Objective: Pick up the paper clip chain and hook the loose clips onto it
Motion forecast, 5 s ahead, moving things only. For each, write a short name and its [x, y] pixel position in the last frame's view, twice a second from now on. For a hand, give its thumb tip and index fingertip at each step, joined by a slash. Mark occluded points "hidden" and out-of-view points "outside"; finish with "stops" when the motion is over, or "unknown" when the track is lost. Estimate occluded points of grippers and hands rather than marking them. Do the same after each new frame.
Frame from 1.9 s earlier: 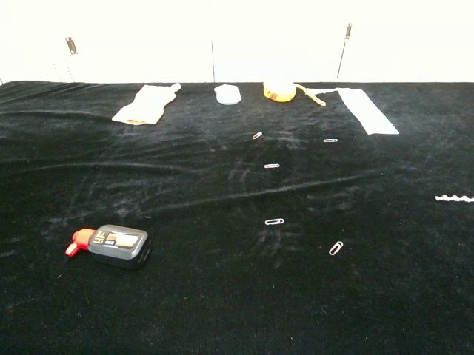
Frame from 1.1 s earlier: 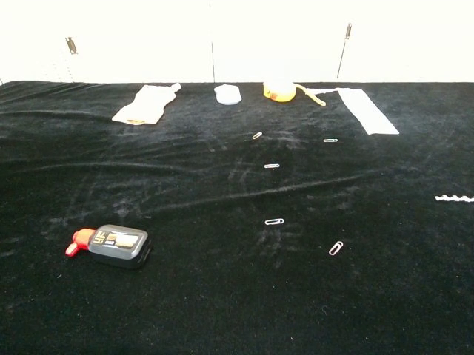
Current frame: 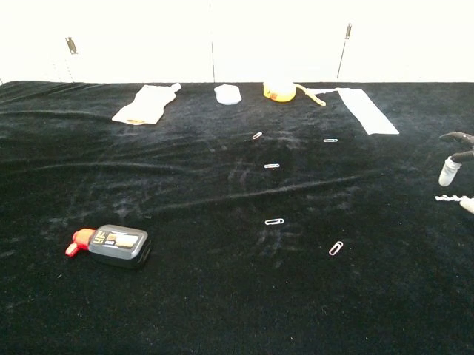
silver paper clip chain: [456, 198] [456, 198] [456, 198] [456, 198] [453, 191] [450, 183] [430, 182] [391, 193] [348, 217] [333, 212] [309, 207]
pink paper clip: [336, 248] [336, 248] [336, 248] [336, 248] [336, 248] [336, 248] [336, 248] [336, 248] [334, 246] [324, 235] [303, 226]
right robot hand: [461, 203]/[443, 183] [452, 203]/[439, 189] [448, 203]/[441, 195] [446, 204]/[440, 195] [444, 193]/[439, 185] [446, 184]/[442, 177] [436, 181]/[431, 170] [397, 191]/[392, 179] [355, 214]/[349, 203] [339, 209]/[334, 198] [315, 203]/[310, 192]

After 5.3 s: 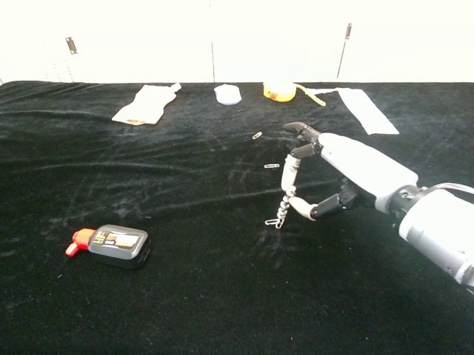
silver paper clip chain: [286, 203] [282, 201] [290, 175] [290, 157] [282, 152] [278, 146] [293, 137] [362, 128] [444, 149] [470, 172] [450, 193]
pink paper clip: [280, 222] [277, 220] [286, 192] [286, 171] [281, 166] [278, 160] [290, 152] [356, 143] [439, 161] [466, 181] [464, 206]
white paper clip: [274, 222] [273, 217] [283, 188] [284, 168] [279, 163] [276, 158] [287, 150] [351, 141] [432, 157] [457, 178] [462, 204]
light blue paper clip: [272, 166] [272, 166] [272, 166] [272, 166] [271, 165] [271, 163] [285, 158] [352, 149] [432, 167] [457, 188] [461, 207]
right robot hand: [291, 200]/[287, 189] [286, 197]/[282, 187] [294, 168]/[292, 159] [293, 148]/[293, 140] [281, 143]/[281, 136] [277, 138]/[277, 130] [293, 129]/[294, 121] [365, 118]/[367, 109] outside outside outside

